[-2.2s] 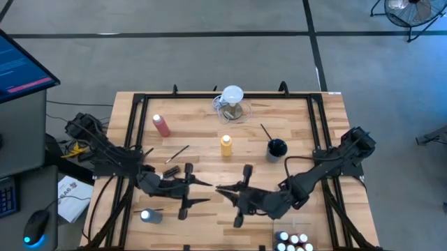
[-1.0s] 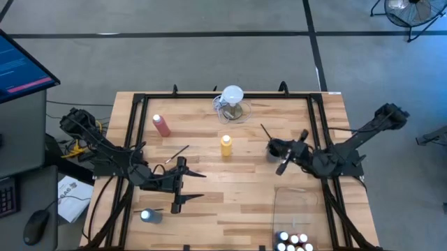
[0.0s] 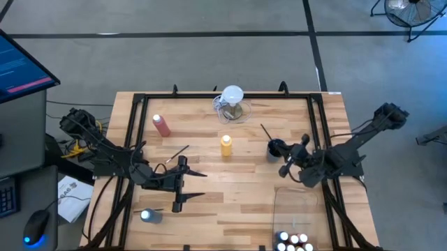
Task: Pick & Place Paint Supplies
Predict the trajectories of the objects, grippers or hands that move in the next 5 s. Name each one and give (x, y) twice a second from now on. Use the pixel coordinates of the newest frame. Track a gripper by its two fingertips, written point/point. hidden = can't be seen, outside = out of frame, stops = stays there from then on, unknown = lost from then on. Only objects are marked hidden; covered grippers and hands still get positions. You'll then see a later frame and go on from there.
robot's left gripper: (207, 178)/(206, 193) (208, 176)/(206, 191) (208, 176)/(207, 191) (207, 179)/(205, 194) (207, 183)/(204, 198) (207, 174)/(207, 188) (197, 158)/(201, 168) (189, 168)/(190, 177) (164, 166)/(166, 175) (159, 169)/(162, 179) (159, 171)/(162, 181)
robot's right gripper: (275, 145)/(275, 145) (275, 144)/(277, 142) (272, 146)/(278, 139) (266, 158)/(270, 147) (262, 177)/(262, 162) (257, 187)/(254, 172) (237, 196)/(235, 182) (242, 207)/(239, 193) (246, 214)/(242, 199) stops

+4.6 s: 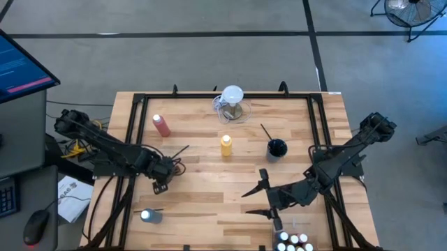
black paint bottle with white cap: (170, 173) (168, 173) (169, 173) (179, 187) (187, 198) (190, 200) (192, 200) (194, 199) (196, 199) (191, 204) (227, 178)
robot's left gripper: (160, 171)/(163, 181) (159, 170)/(163, 180) (163, 175)/(164, 179) (172, 190)/(173, 193) (184, 202)/(183, 206) (186, 202)/(185, 206) (191, 200)/(190, 204) (192, 200)/(191, 204) (196, 196)/(192, 205) (185, 167)/(180, 184) (191, 165)/(188, 182)
robot's right gripper: (245, 212)/(242, 197) (245, 212)/(242, 197) (245, 212)/(242, 197) (233, 205)/(231, 192) (213, 204)/(211, 193) (201, 205)/(200, 192) (199, 204)/(198, 191) (199, 202)/(198, 193) (199, 201)/(198, 195) (197, 205)/(195, 199) (233, 180)/(231, 173)

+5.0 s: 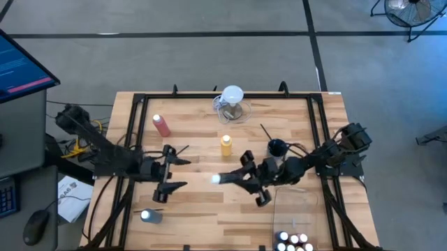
black paint bottle with white cap: (227, 178) (225, 178) (223, 178) (220, 177) (218, 176) (216, 175) (214, 175) (211, 178) (205, 181) stops
robot's left gripper: (191, 165)/(188, 182) (218, 177)/(214, 195) (213, 175)/(208, 193) (214, 172)/(211, 187) (214, 173)/(211, 187) (214, 174)/(211, 188) (214, 174)/(211, 186) (214, 178)/(212, 184) (211, 186)/(209, 190) (214, 179)/(209, 193) (213, 183)/(210, 192)
robot's right gripper: (233, 180)/(231, 173) (234, 186)/(233, 179) (227, 180)/(227, 173) (223, 178)/(223, 171) (225, 176)/(225, 169) (222, 177)/(222, 170) (218, 176)/(219, 169) (216, 175)/(216, 168) (208, 182)/(209, 174) (206, 177)/(206, 171) (211, 183)/(212, 175)

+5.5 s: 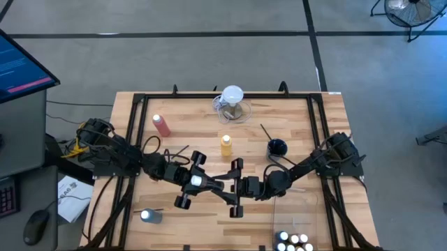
black paint bottle with white cap: (207, 183) (210, 193) (220, 202) (228, 202) (229, 200) (229, 199) (228, 198) (228, 199) (235, 202) (254, 207) (273, 212)
robot's left gripper: (212, 186)/(211, 191) (214, 194)/(212, 199) (227, 201)/(225, 205) (232, 206)/(230, 210) (234, 202)/(232, 206) (234, 200)/(233, 204) (235, 199)/(233, 203) (235, 199)/(234, 203) (235, 199)/(233, 203) (236, 196)/(231, 208) (235, 193)/(231, 207)
robot's right gripper: (211, 186)/(212, 175) (232, 190)/(236, 175) (242, 198)/(242, 185) (234, 198)/(236, 186) (225, 204)/(228, 192) (223, 201)/(225, 190) (225, 198)/(226, 191) (224, 201)/(225, 192) (223, 199)/(225, 192) (233, 197)/(235, 190) (263, 203)/(266, 197)

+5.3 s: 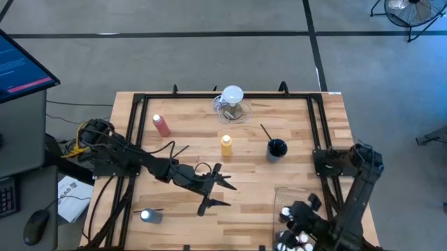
black paint bottle with white cap: (284, 215) (285, 220) (281, 222) stops
robot's right gripper: (279, 212)/(283, 207) (279, 217)/(283, 212) (277, 221)/(280, 217) (278, 224)/(280, 219) (277, 224)/(280, 219) (275, 220)/(277, 215) (274, 222)/(278, 215) (274, 224)/(279, 214) (278, 213)/(285, 203) (284, 201)/(284, 200) (284, 209)/(284, 209)

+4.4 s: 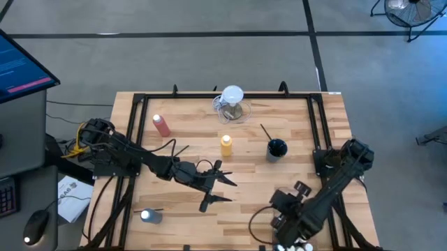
robot's right gripper: (283, 201)/(283, 200) (285, 206)/(285, 206) (284, 202)/(284, 202) (284, 205)/(284, 205) (280, 215)/(280, 215) (278, 220)/(278, 220) (280, 220)/(280, 220) (280, 220)/(280, 220) (279, 221)/(279, 221) (279, 222)/(279, 222) (278, 226)/(278, 226)

